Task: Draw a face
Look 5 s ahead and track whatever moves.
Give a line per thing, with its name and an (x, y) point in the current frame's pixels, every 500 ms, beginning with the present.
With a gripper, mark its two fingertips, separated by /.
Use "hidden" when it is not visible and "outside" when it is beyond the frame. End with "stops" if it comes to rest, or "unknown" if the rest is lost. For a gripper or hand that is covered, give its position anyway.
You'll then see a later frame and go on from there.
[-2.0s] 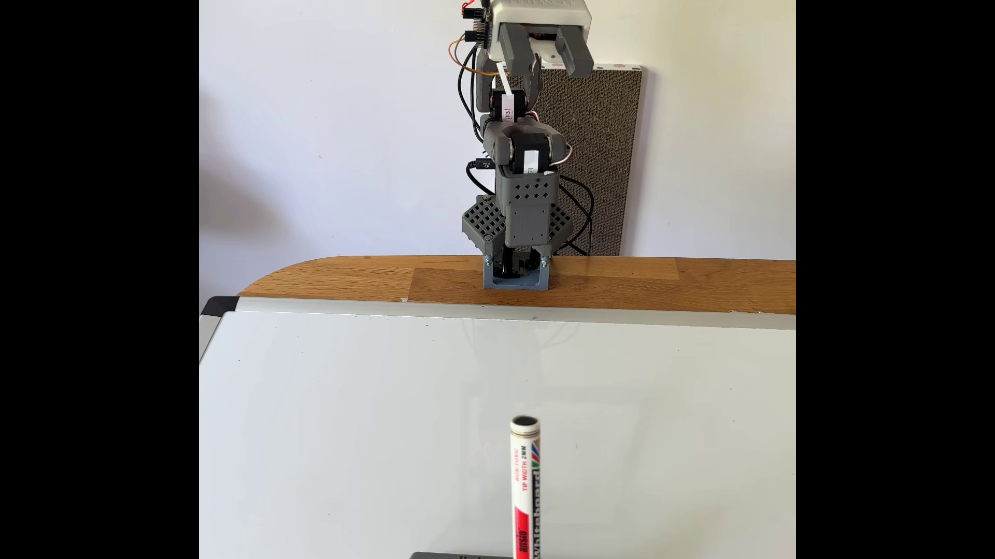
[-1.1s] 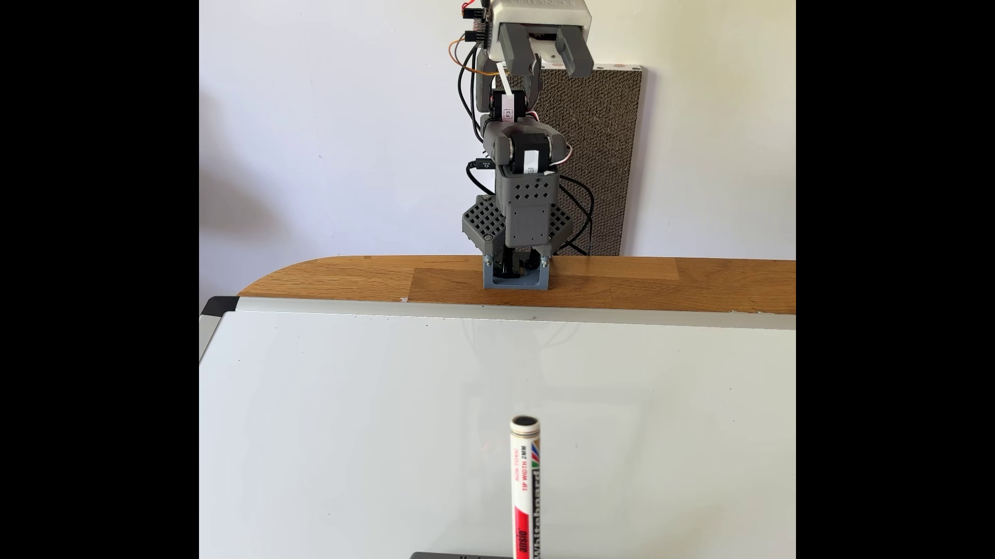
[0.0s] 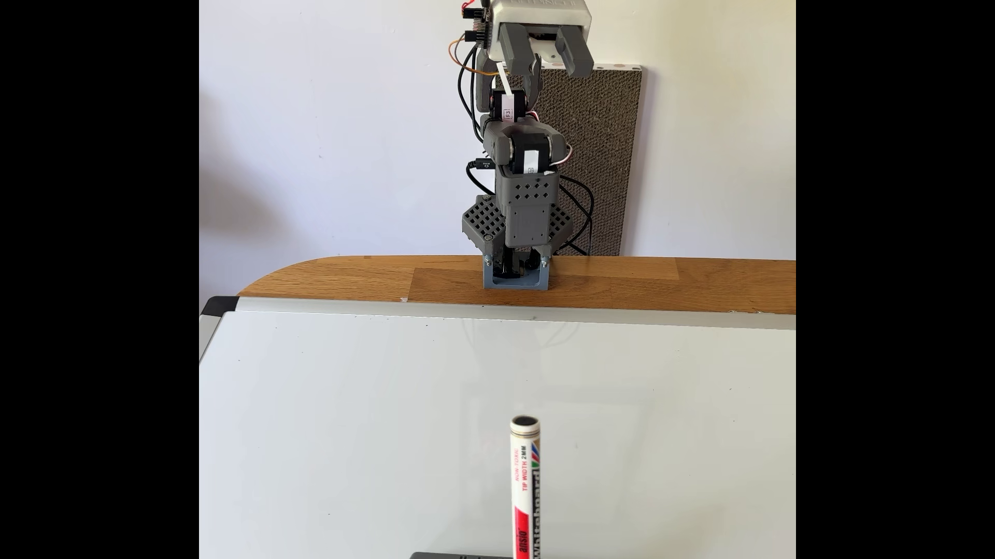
gripper: (546, 35)/(517, 154) (546, 35)/(517, 154) (546, 35)/(517, 154) (547, 35)/(517, 154) outside/(515, 141) outside/(520, 147) (535, 195)/(505, 270) (508, 324)/(491, 331) (555, 364)/(518, 343) (553, 387)/(517, 349) (539, 400)/(510, 349)

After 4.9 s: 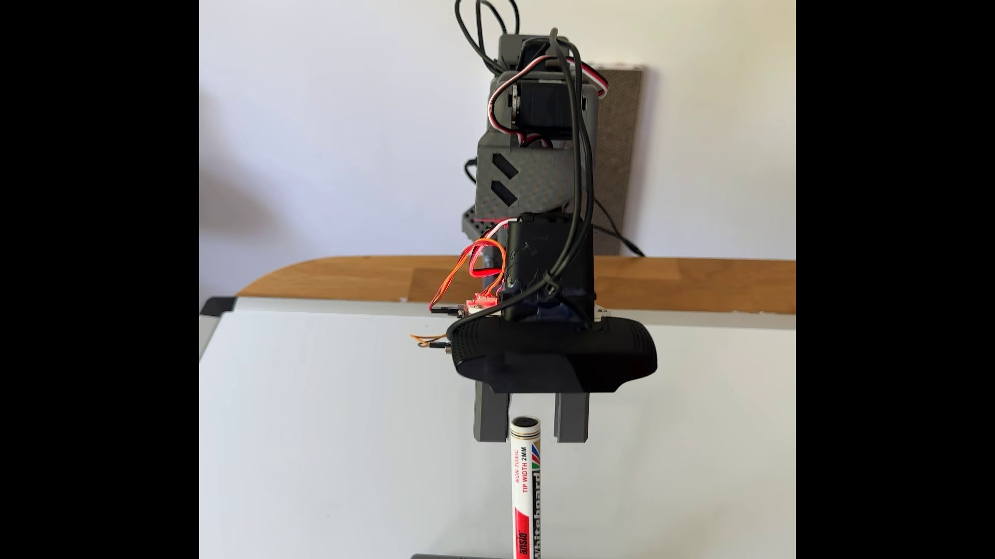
gripper: (543, 400)/(512, 349) (536, 407)/(509, 349) (536, 407)/(509, 349) (533, 421)/(508, 350) (532, 424)/(507, 356) (530, 424)/(506, 356) (513, 424)/(497, 355) (514, 424)/(497, 355) (515, 431)/(498, 370) stops

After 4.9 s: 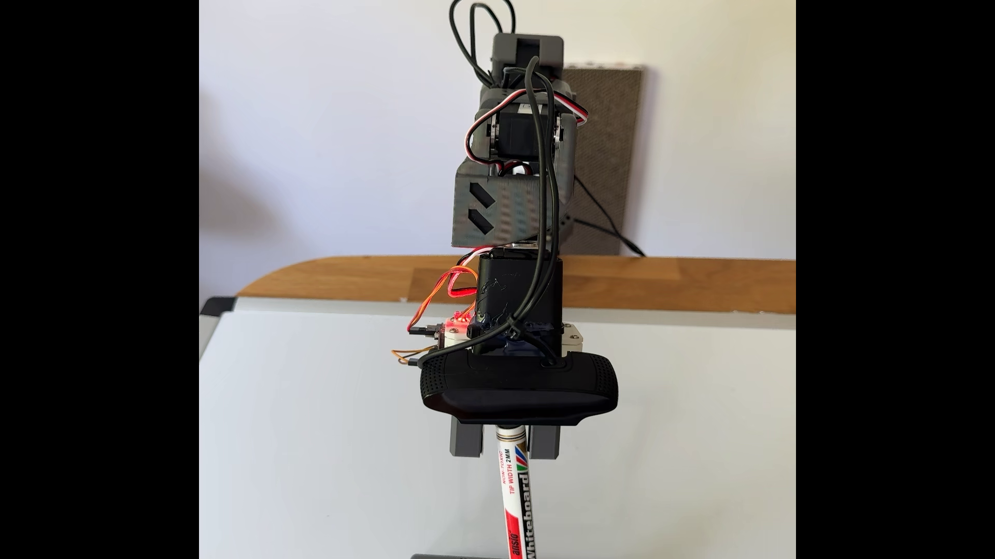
white whiteboard marker: (518, 506) (521, 506) (524, 506) (524, 506) (526, 506) (529, 506) (530, 506) (530, 506) (530, 473) (531, 415) (604, 357)
gripper: (516, 431)/(499, 370) (528, 448)/(510, 397) (528, 445)/(510, 391) (527, 450)/(513, 404) (527, 458)/(520, 435) (533, 454)/(532, 453) (534, 454)/(533, 453) (535, 453)/(534, 452) (536, 430)/(535, 429) (537, 357)/(537, 357) (628, 249)/(627, 249)

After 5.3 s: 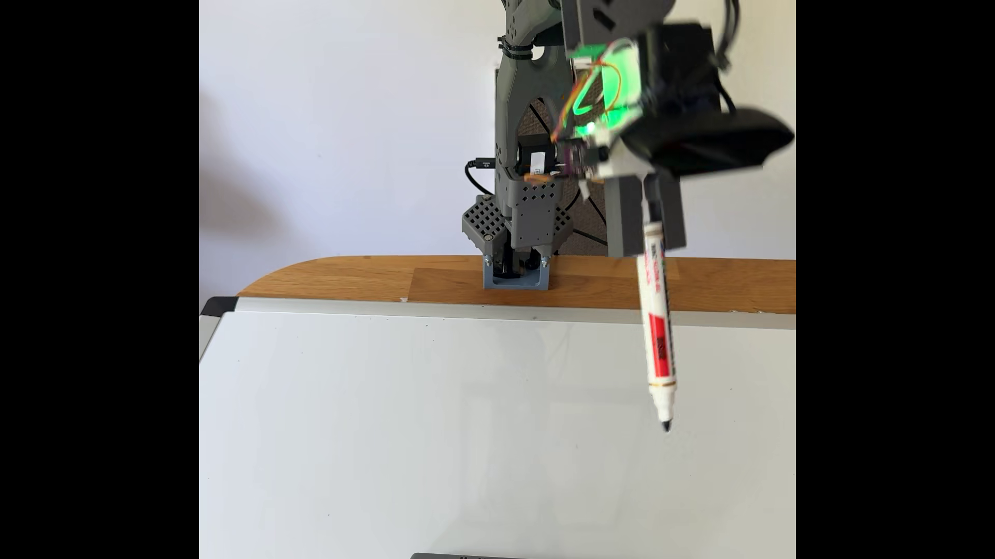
white whiteboard marker: (658, 323) (637, 354) (653, 394) (642, 424) (636, 441) (629, 433) (623, 425) (613, 399) (557, 390) (516, 405) (505, 430)
gripper: (657, 257)/(656, 257) (657, 302)/(655, 302) (670, 342)/(668, 342) (660, 369)/(659, 369) (659, 382)/(657, 382) (652, 376)/(650, 376) (639, 374)/(637, 374) (630, 341)/(628, 341) (598, 322)/(596, 322) (527, 369)/(525, 368) (528, 374)/(526, 374)

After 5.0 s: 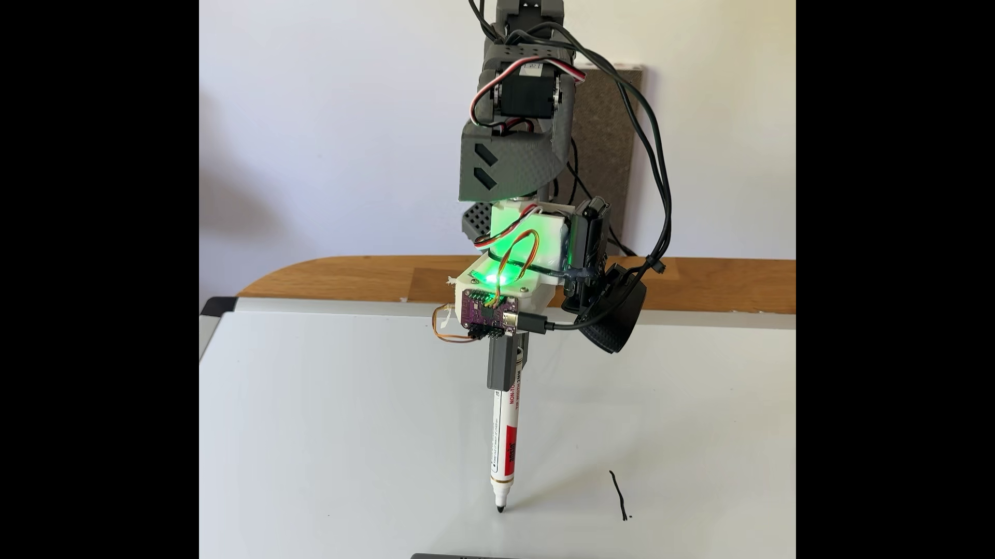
white whiteboard marker: (505, 430) (502, 429) (497, 401) (514, 380) (553, 365) (597, 352) (641, 340) (610, 346) (560, 356) (516, 363) (490, 352)
gripper: (528, 374)/(526, 374) (518, 375)/(516, 374) (514, 347)/(512, 347) (521, 328)/(519, 327) (643, 248)/(642, 248) (681, 259)/(680, 259) (669, 287)/(668, 287) (639, 299)/(637, 298) (578, 311)/(577, 311) (517, 311)/(517, 310) (461, 305)/(461, 305)

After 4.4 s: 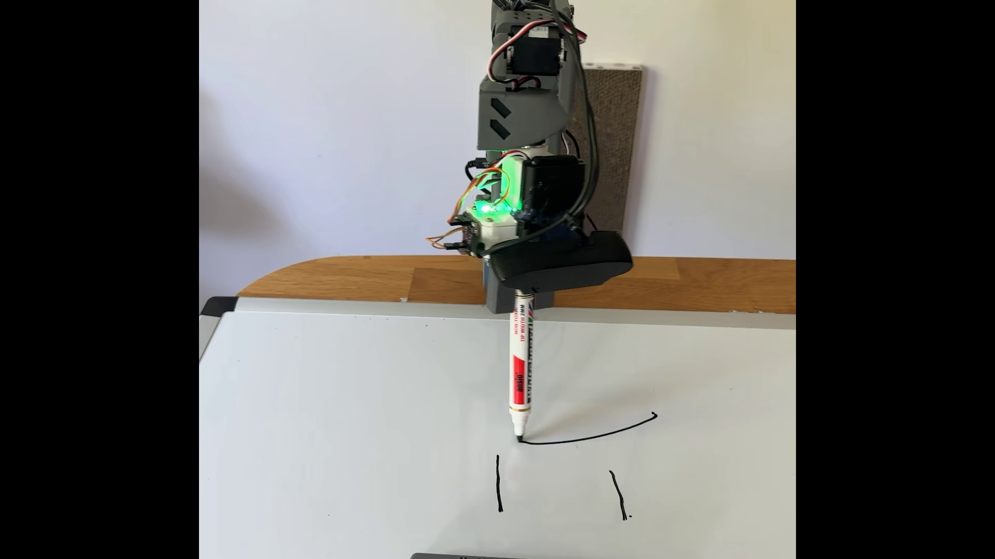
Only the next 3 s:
white whiteboard marker: (521, 365) (495, 355) (469, 344) (443, 334) (557, 241) (583, 144) (578, 106)
gripper: (528, 312)/(527, 311) (472, 307)/(472, 306) (433, 299)/(433, 299) (458, 280)/(458, 280) (565, 173)/(564, 173) (573, 96)/(573, 97) (563, 62)/(563, 64)

